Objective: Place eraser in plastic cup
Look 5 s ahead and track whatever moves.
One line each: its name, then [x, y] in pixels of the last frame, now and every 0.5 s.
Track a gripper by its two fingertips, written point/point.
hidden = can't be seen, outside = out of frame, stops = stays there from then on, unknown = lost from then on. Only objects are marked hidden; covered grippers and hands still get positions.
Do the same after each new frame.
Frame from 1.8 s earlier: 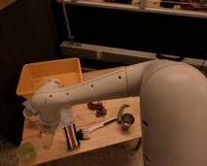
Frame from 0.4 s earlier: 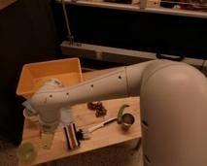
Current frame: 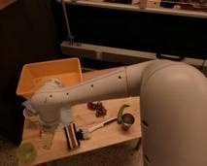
striped whiteboard eraser: [72, 136] [72, 136] [72, 136] [72, 136] [72, 136] [72, 137] [73, 137] [71, 138] [66, 134] [55, 129] [41, 129]
robot's right gripper: [46, 146]/[53, 123] [47, 146]/[54, 123] [59, 135]/[73, 116] [61, 135]/[76, 118] [63, 139]/[78, 123] [61, 140]/[75, 122] [63, 140]/[74, 125] [65, 133]/[67, 130] [64, 129]/[64, 128] [47, 122]/[48, 120] [28, 124]/[28, 122]

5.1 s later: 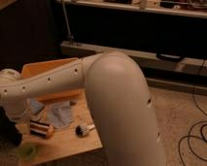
striped whiteboard eraser: [38, 129] [34, 133] [31, 136] [29, 139] [27, 141] [27, 142] [27, 143] [28, 143] [28, 144] stops
robot's right gripper: [27, 124]/[27, 123] [22, 131]/[22, 130] [19, 136]/[19, 135] [16, 140]/[16, 138] [15, 142]/[15, 140] [14, 143]/[14, 141] [14, 143]/[14, 142] [16, 142]/[16, 141] [15, 143]/[15, 142] [16, 145]/[16, 144] [15, 146]/[15, 145]

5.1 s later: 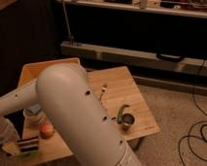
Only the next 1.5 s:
robot's right gripper: [15, 147]/[15, 145] [15, 155]/[15, 141] [14, 161]/[13, 136] [14, 161]/[14, 136]

